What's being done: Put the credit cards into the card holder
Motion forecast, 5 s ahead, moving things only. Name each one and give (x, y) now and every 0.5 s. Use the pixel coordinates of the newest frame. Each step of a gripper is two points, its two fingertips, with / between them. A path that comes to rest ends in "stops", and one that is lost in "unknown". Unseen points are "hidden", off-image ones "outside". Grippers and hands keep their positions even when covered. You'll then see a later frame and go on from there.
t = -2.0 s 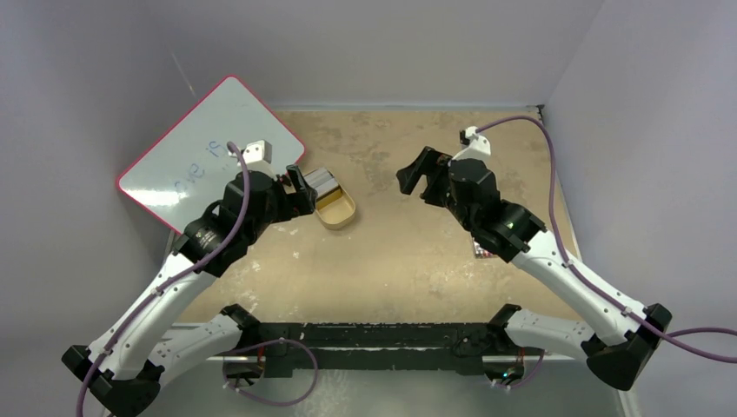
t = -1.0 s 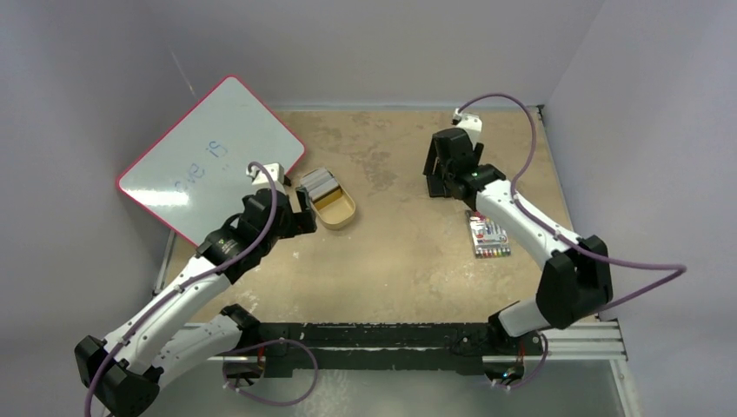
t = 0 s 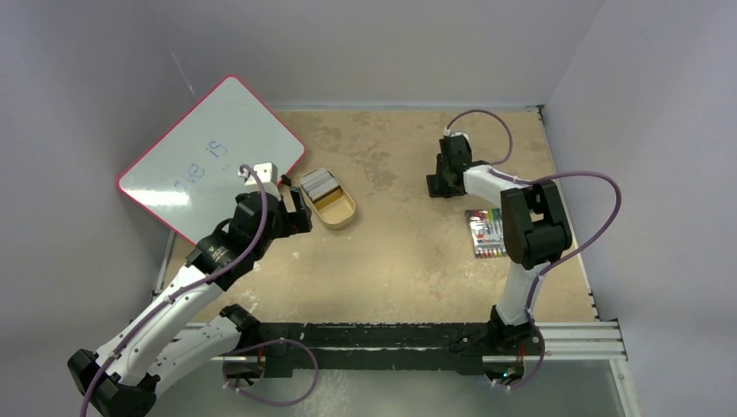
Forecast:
black card holder with blue sleeves: (447, 185) (432, 199) (417, 213) (397, 241) (379, 249) (374, 250) (374, 250) (368, 245) (362, 235) (365, 241) (366, 248)
robot's left gripper: (275, 214)/(309, 210) (276, 213)/(308, 210) (292, 219)/(315, 215) (320, 223)/(338, 219) (338, 229)/(351, 226) (347, 247)/(358, 244) (354, 247)/(365, 245) (359, 246)/(360, 246) (360, 239)/(361, 239) stops
robot's right gripper: (442, 185)/(451, 185) (447, 187)/(447, 187) (413, 205)/(413, 205) (393, 218)/(393, 218) (381, 225)/(381, 225) (372, 228)/(372, 228) (372, 228)/(372, 228) (375, 218)/(381, 215) (378, 218)/(393, 224) (367, 223)/(383, 230) (373, 230)/(373, 230)

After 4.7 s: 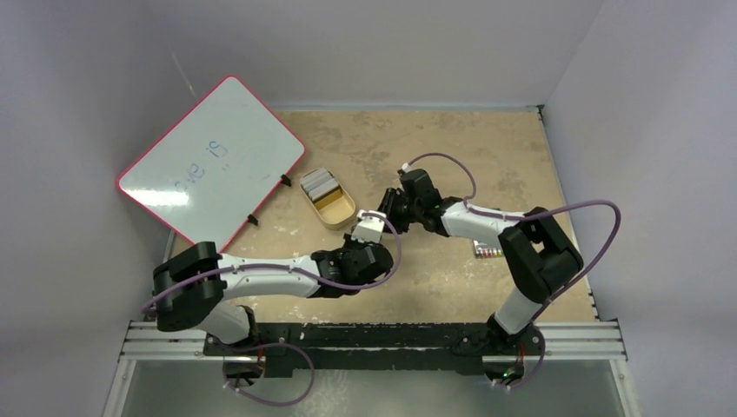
black card holder with blue sleeves: (366, 244) (365, 252) (370, 255) (376, 258) stops
robot's left gripper: (363, 247)/(364, 248) (352, 233)/(360, 234) (339, 245)/(348, 243) (354, 248)/(367, 245) (356, 250)/(370, 248) (355, 252)/(370, 250) (357, 253)/(367, 251) stops
robot's right gripper: (370, 225)/(375, 227) (376, 232)/(376, 232) (391, 245)/(391, 245) (388, 241)/(388, 241) (384, 242)/(384, 242) stops

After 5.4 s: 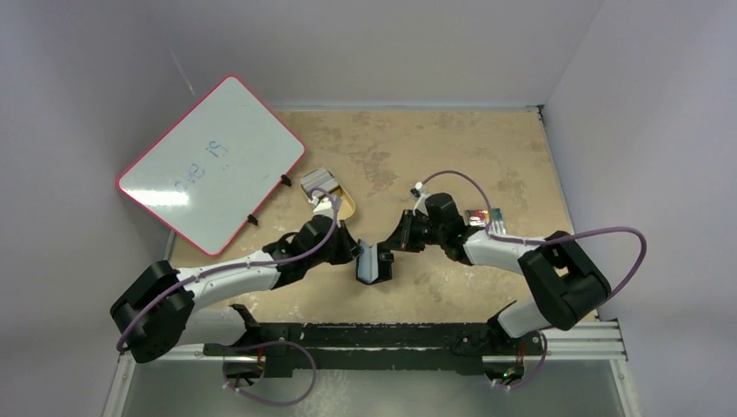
robot's left gripper: (361, 249)/(362, 249) (359, 248)/(360, 248) (360, 249)/(361, 248) (359, 249)/(361, 249) (359, 249)/(360, 249) (358, 250)/(360, 250) (356, 251)/(357, 251) (355, 251)/(356, 251) (355, 251)/(357, 251) (354, 250)/(356, 250) (341, 238)/(351, 236)
robot's right gripper: (383, 244)/(384, 245) (371, 239)/(381, 238) (363, 254)/(378, 253) (362, 257)/(373, 256) (365, 255)/(377, 255) (375, 255)/(386, 255) (383, 256)/(398, 256) (378, 246)/(387, 245) (366, 249)/(373, 248) (373, 253)/(382, 252) (371, 257)/(387, 257)

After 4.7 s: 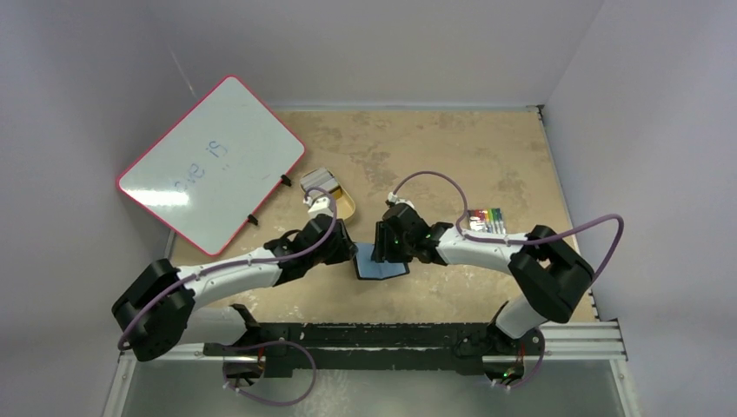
robot's left gripper: (347, 249)/(356, 247) (319, 213)/(336, 206) (299, 184)/(319, 187) (306, 177)/(325, 188) (314, 180)/(331, 196) (315, 182)/(331, 197) (319, 185)/(328, 194) (322, 188)/(325, 191) (326, 191)/(328, 193) (322, 186)/(331, 195) (317, 180)/(331, 193)

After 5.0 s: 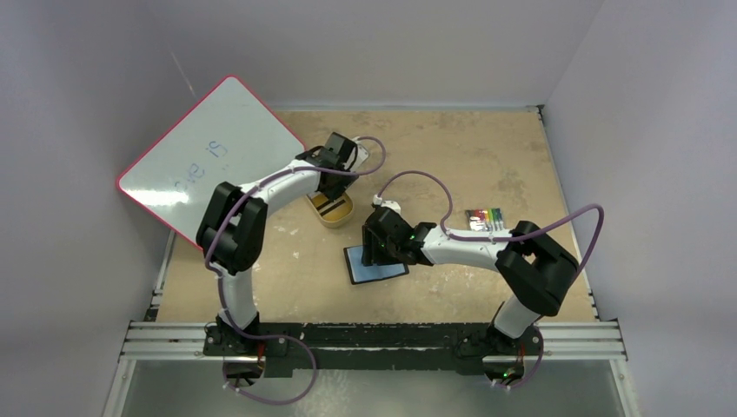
gold credit card with black stripe: hidden (324, 196) (324, 196) (323, 195) (333, 209) (349, 237) (359, 263) (361, 266) stops
robot's left gripper: (317, 179)/(330, 193) (321, 182)/(326, 187) (322, 183)/(324, 186) (326, 185)/(327, 185) (340, 188)/(341, 188) (344, 225)/(345, 224) (353, 257)/(354, 257) (353, 263)/(354, 263) stops
robot's right gripper: (363, 261)/(379, 259) (362, 263)/(378, 261) (362, 263)/(378, 261) (360, 262)/(376, 261) (358, 264)/(374, 263) (365, 258)/(377, 257) (380, 259)/(388, 259) (384, 263)/(391, 263) stops

